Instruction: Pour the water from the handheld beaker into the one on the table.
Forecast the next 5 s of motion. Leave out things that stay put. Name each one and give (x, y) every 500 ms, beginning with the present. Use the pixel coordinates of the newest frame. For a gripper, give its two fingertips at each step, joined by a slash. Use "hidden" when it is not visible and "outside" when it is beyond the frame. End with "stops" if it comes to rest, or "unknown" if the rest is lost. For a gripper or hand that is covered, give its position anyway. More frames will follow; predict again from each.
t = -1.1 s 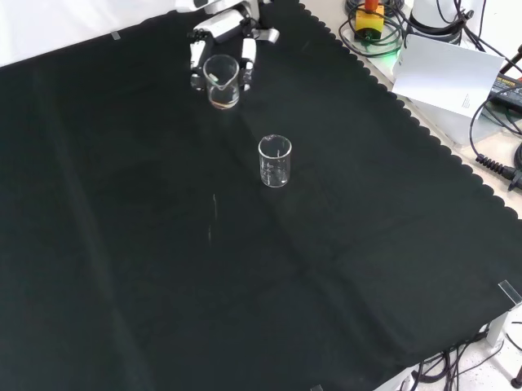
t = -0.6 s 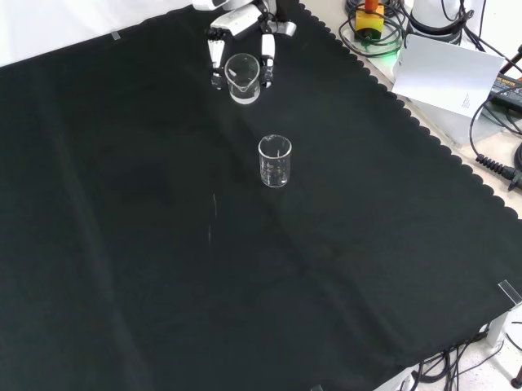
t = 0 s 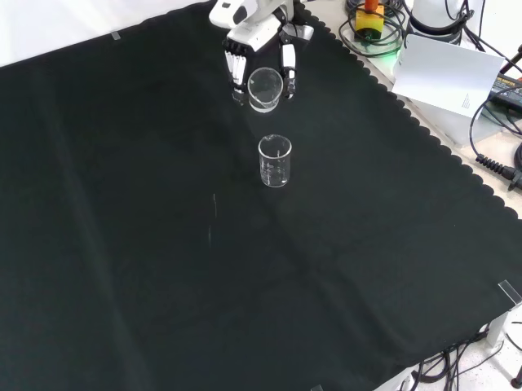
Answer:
clear glass beaker: (265, 90) (267, 99) (275, 108) (266, 104) (267, 106) (268, 109) (268, 111) (269, 113) stops
robot gripper: (240, 99)/(288, 91) (241, 108)/(290, 99) (249, 118)/(298, 108) (241, 112)/(289, 103) (242, 115)/(290, 104) (243, 119)/(291, 107) (244, 122)/(291, 109) (245, 123)/(292, 110) stops

